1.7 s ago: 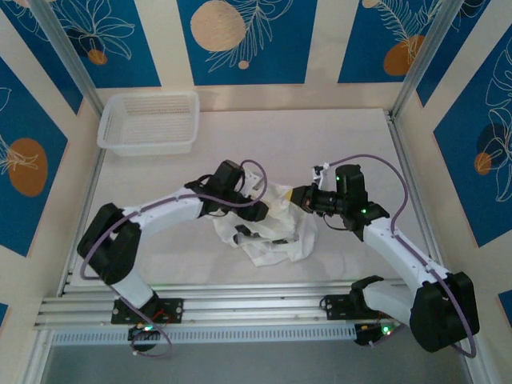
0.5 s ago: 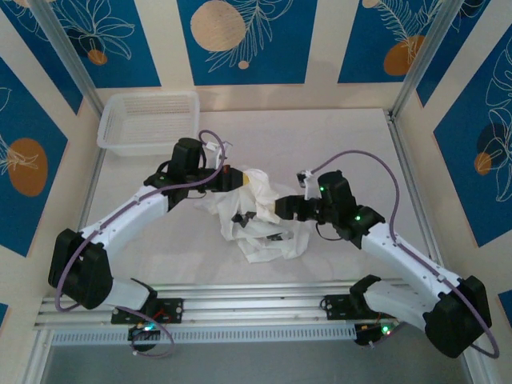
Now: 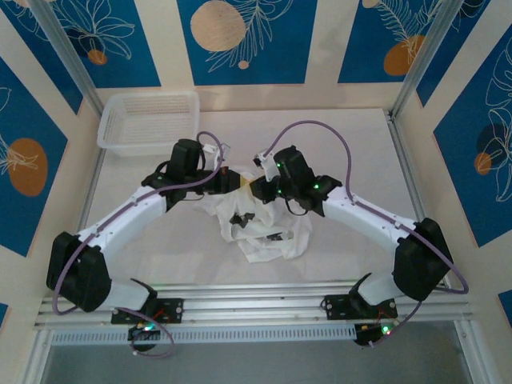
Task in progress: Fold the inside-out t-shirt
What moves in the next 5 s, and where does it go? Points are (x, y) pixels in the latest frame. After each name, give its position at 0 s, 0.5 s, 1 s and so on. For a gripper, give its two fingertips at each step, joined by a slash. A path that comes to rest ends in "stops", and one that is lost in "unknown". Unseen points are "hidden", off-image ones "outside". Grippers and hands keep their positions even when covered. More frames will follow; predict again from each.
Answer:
white t-shirt: (259, 217) (264, 223) (266, 227) (263, 224) (258, 223) stops
robot's left gripper: (243, 182)/(243, 182) (216, 187)/(224, 187) (240, 198)/(247, 199) (256, 205)/(256, 205) (230, 174)/(230, 174) (238, 182)/(238, 182) (234, 187)/(234, 187) (228, 184)/(229, 184) (218, 179)/(231, 181) (231, 179)/(242, 183) (246, 174)/(246, 174)
robot's right gripper: (252, 185)/(255, 183) (258, 189)/(258, 189) (259, 182)/(260, 182) (267, 178)/(267, 178) (281, 205)/(289, 208) (243, 196)/(253, 184) (257, 190)/(263, 186) (257, 195)/(257, 195) (260, 176)/(260, 176) (265, 172)/(265, 172) (271, 176)/(275, 177)

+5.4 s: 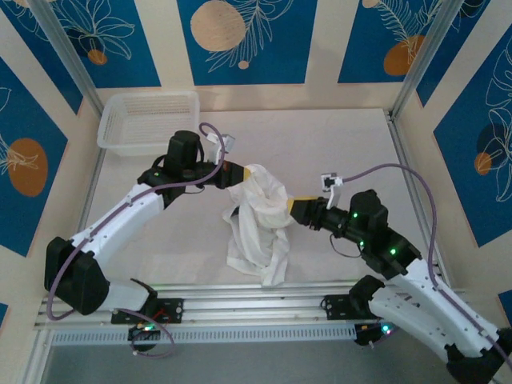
robot's left gripper: (248, 173)/(248, 173) (250, 175)/(250, 175) (246, 176)/(246, 176) (244, 177)/(244, 177) (240, 177)/(243, 178) (222, 176)/(233, 181) (255, 195)/(260, 201) (261, 194)/(261, 194) (257, 191)/(257, 191) (244, 184)/(244, 184) (236, 182)/(239, 183)
robot's right gripper: (287, 201)/(295, 199) (266, 191)/(280, 195) (277, 195)/(288, 198) (292, 201)/(293, 201) (275, 187)/(276, 187) (270, 187)/(271, 187) (266, 185)/(266, 185) (263, 187)/(265, 187) (272, 195)/(285, 196) (267, 206)/(272, 204) (260, 208)/(273, 201)

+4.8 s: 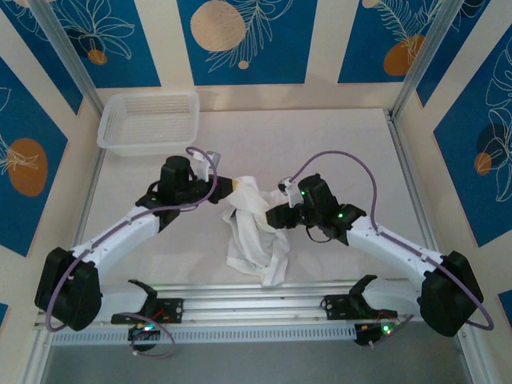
white t-shirt: (258, 228) (258, 229) (259, 230) (259, 230) (259, 230) (263, 226) (275, 210) (274, 211) (277, 194) (304, 178) (304, 197)
robot's left gripper: (236, 183)/(236, 183) (224, 182)/(231, 184) (182, 185)/(196, 185) (182, 191)/(195, 190) (182, 191)/(196, 190) (188, 192)/(203, 191) (218, 215)/(232, 213) (230, 259)/(240, 259) (199, 177)/(199, 177) (161, 146)/(161, 146) (173, 140)/(180, 136)
robot's right gripper: (266, 215)/(277, 210) (247, 195)/(259, 185) (226, 184)/(231, 179) (225, 200)/(233, 193) (229, 200)/(237, 192) (250, 178)/(251, 177) (312, 131)/(313, 131) (315, 133)/(315, 133) (339, 119)/(339, 119) (407, 105)/(408, 106) (377, 102)/(378, 102)

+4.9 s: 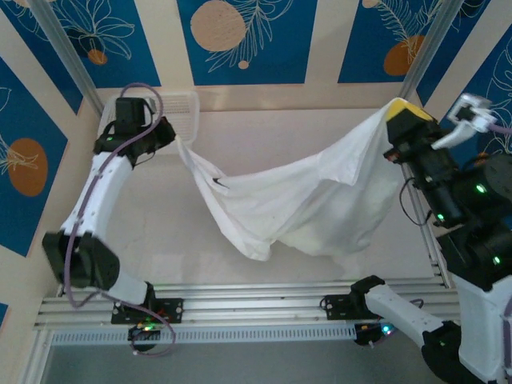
white t-shirt: (306, 194) (297, 206) (288, 218) (288, 218) (289, 212) (288, 204) (286, 211) stops
robot's left gripper: (170, 132)/(170, 132) (193, 176)/(202, 172) (223, 231)/(233, 228) (224, 231)/(231, 229) (207, 202)/(207, 202) (164, 171)/(164, 171) (188, 177)/(190, 176) (198, 185)/(205, 184) (209, 213)/(220, 214) (210, 216)/(215, 217) (187, 211)/(187, 211)
robot's right gripper: (396, 100)/(397, 101) (347, 132)/(348, 133) (341, 135)/(342, 135) (344, 136)/(344, 136) (353, 132)/(354, 132) (380, 134)/(381, 135) (375, 156)/(375, 156) (377, 156)/(378, 157) (365, 153)/(366, 153) (367, 152)/(367, 153) (380, 155)/(381, 155)

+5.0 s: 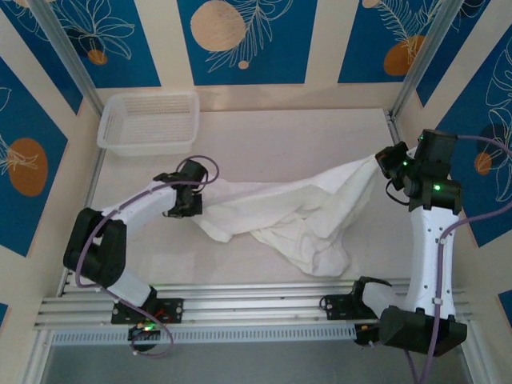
white t-shirt: (288, 212) (287, 212) (286, 212) (286, 212) (285, 178) (284, 124) (292, 114) (281, 140) (278, 138) (284, 166) (288, 191)
robot's left gripper: (187, 211)/(187, 211) (181, 223)/(188, 221) (193, 230)/(203, 225) (191, 239)/(199, 234) (189, 228)/(189, 228) (88, 43)/(88, 43) (81, 31)/(81, 31) (26, 33)/(26, 33) (69, 33)/(69, 33) (168, 67)/(182, 54) (189, 95)/(207, 85)
robot's right gripper: (381, 155)/(381, 155) (376, 154)/(376, 155) (371, 153)/(371, 153) (369, 153)/(370, 153) (368, 152)/(368, 153) (468, 46)/(468, 47) (500, 10)/(501, 10) outside outside (399, 11)/(397, 39) (388, 12)/(392, 42)

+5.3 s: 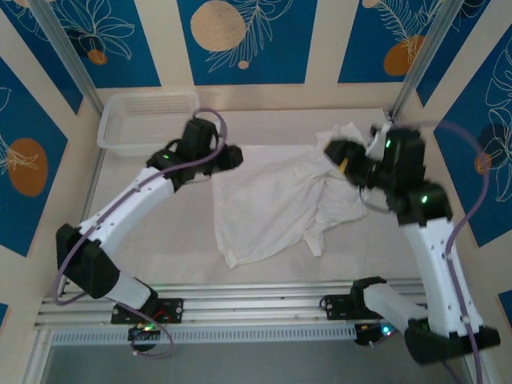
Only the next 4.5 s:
white t-shirt: (288, 192) (288, 192) (284, 189) (275, 183) stops
robot's left gripper: (231, 158)/(239, 156) (242, 191)/(242, 191) (223, 179)/(223, 179) (208, 165)/(208, 165) (206, 151)/(214, 147) (231, 169)/(240, 167) (229, 170)/(239, 169) (229, 179)/(239, 178) (225, 184)/(236, 183) (224, 183)/(235, 182)
robot's right gripper: (325, 146)/(336, 159) (348, 216)/(348, 217) (351, 215)/(351, 215) (372, 208)/(372, 208) (340, 202)/(348, 211) (333, 227)/(333, 228) (345, 184)/(353, 191) (362, 228)/(367, 239) (355, 227)/(360, 238) (360, 230)/(366, 241)

